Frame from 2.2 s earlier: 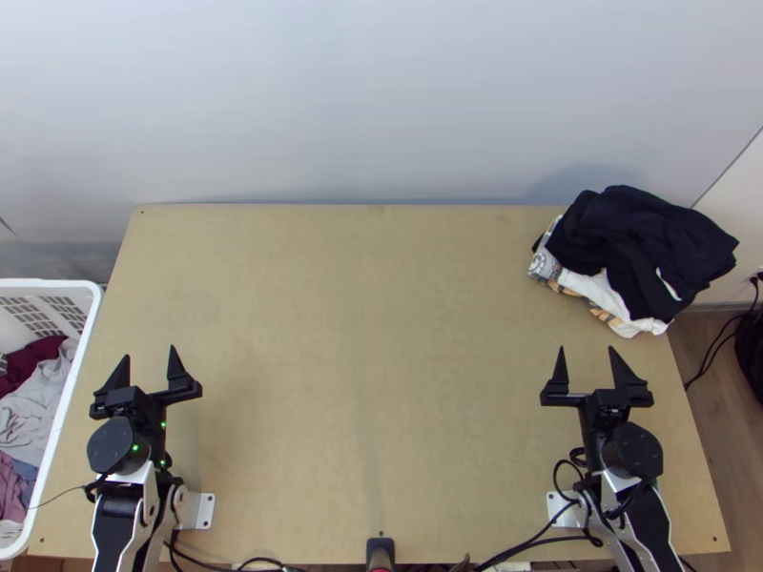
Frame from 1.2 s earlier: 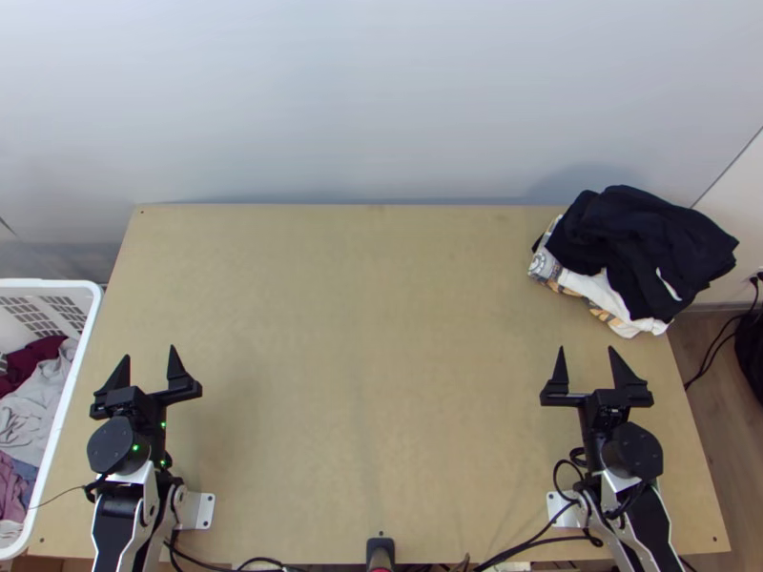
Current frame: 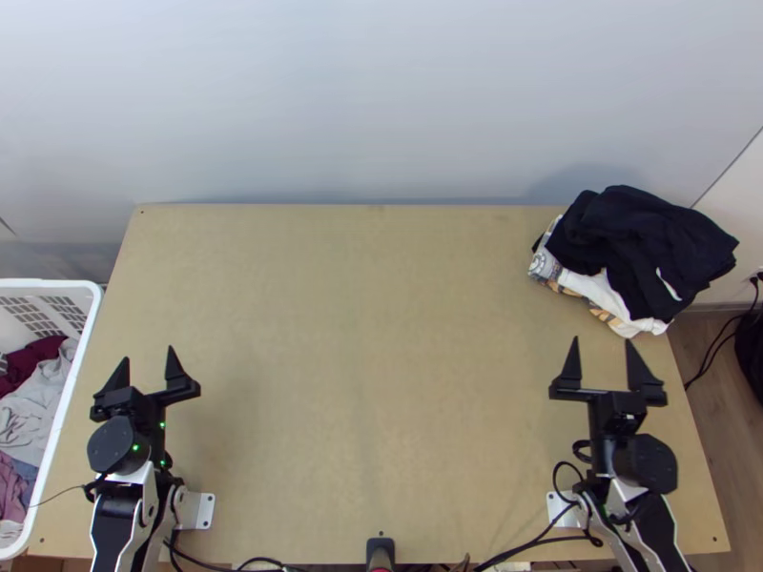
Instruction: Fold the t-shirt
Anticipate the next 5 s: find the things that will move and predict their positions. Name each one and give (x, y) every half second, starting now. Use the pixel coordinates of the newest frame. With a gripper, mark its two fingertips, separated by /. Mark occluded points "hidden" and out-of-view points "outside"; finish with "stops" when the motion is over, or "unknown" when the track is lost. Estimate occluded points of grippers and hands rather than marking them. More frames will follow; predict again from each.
light grey t-shirt: (29, 405) (29, 405) (29, 405) (29, 405) (29, 405) (29, 405) (27, 396) (24, 381) (19, 354) (7, 276) (217, 262)
robot's left gripper: (136, 361)/(181, 350) (84, 334)/(136, 318) outside/(8, 297) outside outside outside/(12, 391) (21, 406)/(27, 393) (17, 387)/(17, 387) outside outside (117, 167)/(117, 167)
robot's right gripper: (573, 335)/(628, 338) (591, 315)/(649, 322) (595, 294)/(654, 304) (591, 295)/(650, 304) (589, 303)/(647, 310) (588, 313)/(646, 319) (587, 316)/(644, 322) (586, 315)/(643, 321) (591, 304)/(649, 311) (602, 292)/(663, 300) (619, 293)/(682, 303)

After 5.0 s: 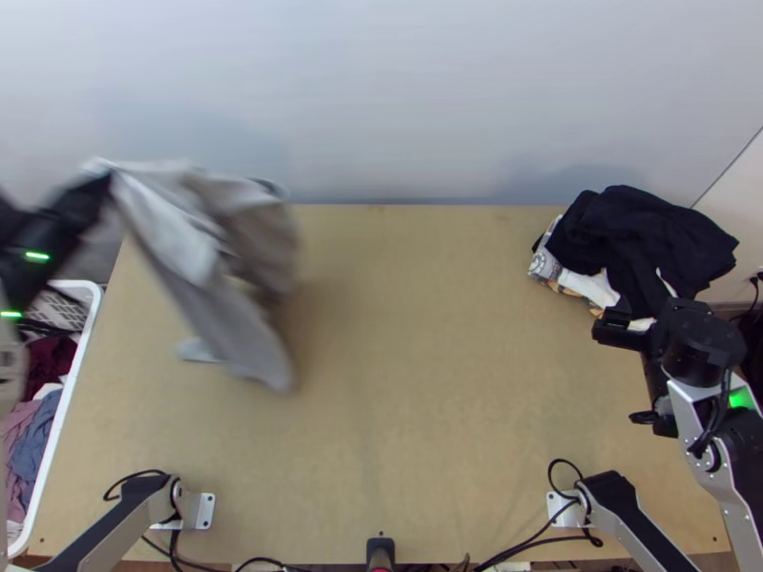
light grey t-shirt: (217, 262) (287, 296) (358, 329) (383, 341) (385, 342) (385, 342) (385, 342) (385, 342) (384, 342) (382, 340) (377, 336)
robot's left gripper: (117, 167)/(117, 167) (316, 261)/(316, 261) (455, 287)/(456, 287) (472, 301)/(514, 316) (380, 310)/(422, 323) (282, 355)/(321, 361) (259, 366)/(293, 364) (275, 367)/(300, 365) (287, 370)/(295, 370) (287, 335)/(287, 335) (280, 287)/(280, 287)
robot's right gripper: (619, 293)/(682, 303) (631, 293)/(696, 304) (642, 292)/(706, 309) (630, 299)/(689, 317) (601, 299)/(657, 313) (594, 310)/(650, 322) (592, 318)/(648, 328) (592, 321)/(649, 331) (565, 333)/(617, 340) (514, 362)/(556, 367) (491, 373)/(527, 377)

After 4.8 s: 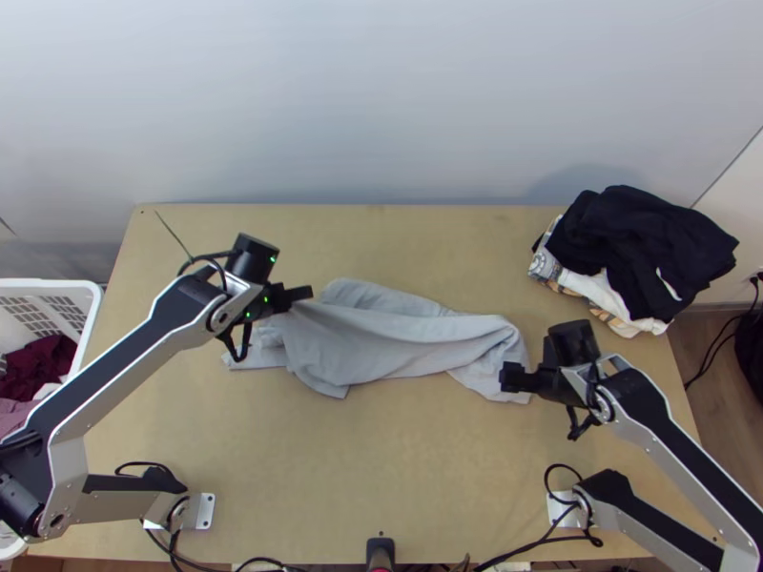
light grey t-shirt: (380, 340) (370, 326) (364, 287) (362, 230) (358, 232) (364, 301) (375, 358) (384, 355) (372, 326) (376, 309) (381, 308)
robot's left gripper: (281, 300)/(281, 300) (273, 270)/(273, 270) (245, 222)/(245, 222) (158, 129)/(158, 129) (67, 83)/(67, 83) (55, 178)/(55, 178) (133, 280)/(133, 280) (206, 272)/(206, 272) (217, 236)/(217, 236) (235, 224)/(235, 224) (245, 218)/(255, 213)
robot's right gripper: (499, 373)/(537, 377) (496, 367)/(503, 368) (520, 303)/(521, 303) (584, 215)/(586, 215) (671, 177)/(673, 177) (697, 240)/(699, 240) (637, 305)/(639, 305) (558, 322)/(559, 321) (532, 267)/(533, 267) (521, 245)/(521, 245) (506, 230)/(521, 239)

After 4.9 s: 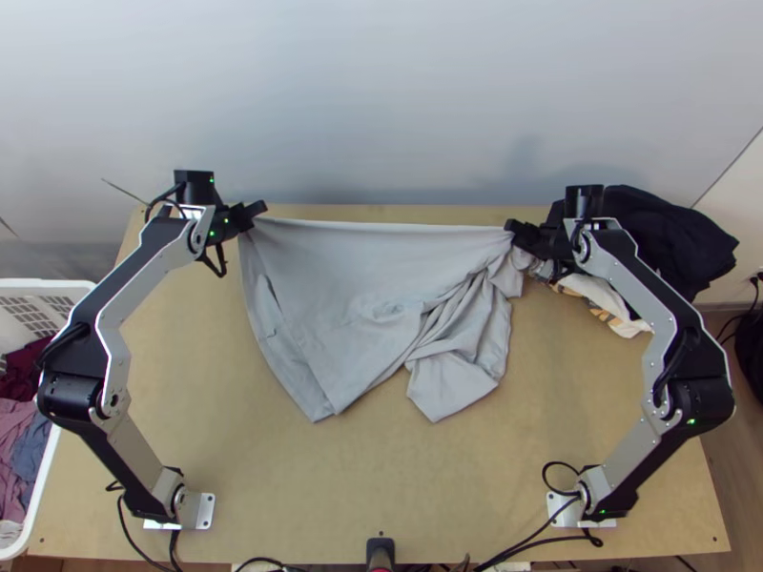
robot's left gripper: (244, 220)/(249, 217) (243, 236)/(274, 219) (273, 322)/(309, 314) (291, 356)/(328, 353) (298, 351)/(335, 347) (304, 340)/(341, 336) (306, 340)/(343, 339) (313, 349)/(351, 350) (302, 336)/(337, 335) (308, 332)/(327, 330) (304, 328)/(321, 327)
robot's right gripper: (512, 236)/(517, 239) (492, 220)/(522, 239) (498, 226)/(531, 246) (501, 240)/(534, 260) (501, 251)/(534, 271) (501, 258)/(534, 277) (501, 260)/(534, 279) (502, 264)/(535, 283) (501, 265)/(534, 284) (500, 267)/(533, 286) (499, 271)/(532, 290)

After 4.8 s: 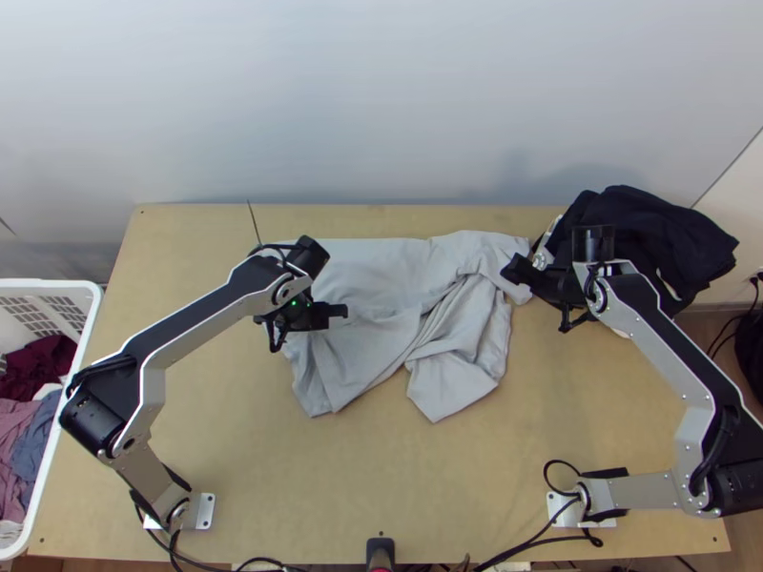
light grey t-shirt: (387, 313) (387, 313) (387, 313) (387, 313) (387, 313) (387, 313) (387, 313) (387, 312) (385, 280) (381, 241) (381, 232)
robot's left gripper: (309, 329)/(321, 328) (302, 333)/(320, 331) (304, 331)/(322, 330) (308, 327)/(317, 327) (308, 323)/(308, 323) (293, 305)/(293, 305) (290, 302)/(290, 302) (281, 288)/(281, 288) (233, 222)/(233, 222) (136, 133)/(136, 133) outside
robot's right gripper: (499, 269)/(532, 288) (501, 270)/(533, 289) (502, 272)/(534, 291) (502, 274)/(535, 293) (499, 276)/(532, 295) (507, 267)/(539, 284) (504, 273)/(534, 287) (520, 261)/(520, 261) (555, 199)/(556, 199) (634, 123)/(635, 123) outside

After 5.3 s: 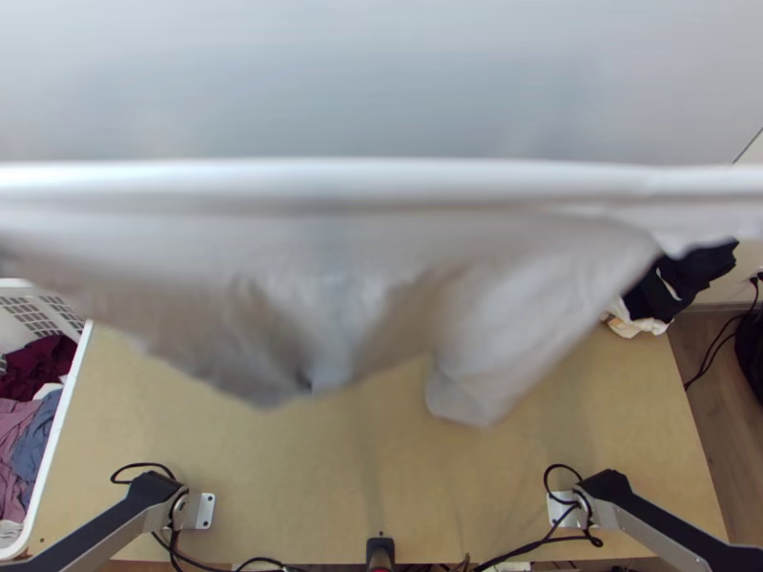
light grey t-shirt: (372, 265) (372, 402) (397, 370) (387, 350) (386, 327) (385, 304) (386, 301) (388, 314) (389, 320) stops
robot's left gripper: outside outside (99, 280)/(99, 280) (189, 244)/(189, 244) (219, 219)/(219, 219) (224, 187)/(224, 187) (230, 195)/(230, 195) (227, 226)/(227, 226) (228, 260)/(228, 260) (237, 287)/(237, 287) (226, 305)/(255, 297)
robot's right gripper: outside outside (682, 236)/(683, 236) (566, 214)/(566, 214) (529, 189)/(529, 189) (516, 170)/(516, 170) (516, 183)/(516, 183) (524, 215)/(524, 215) (526, 259)/(526, 259) (524, 286)/(525, 286) (511, 272)/(546, 285)

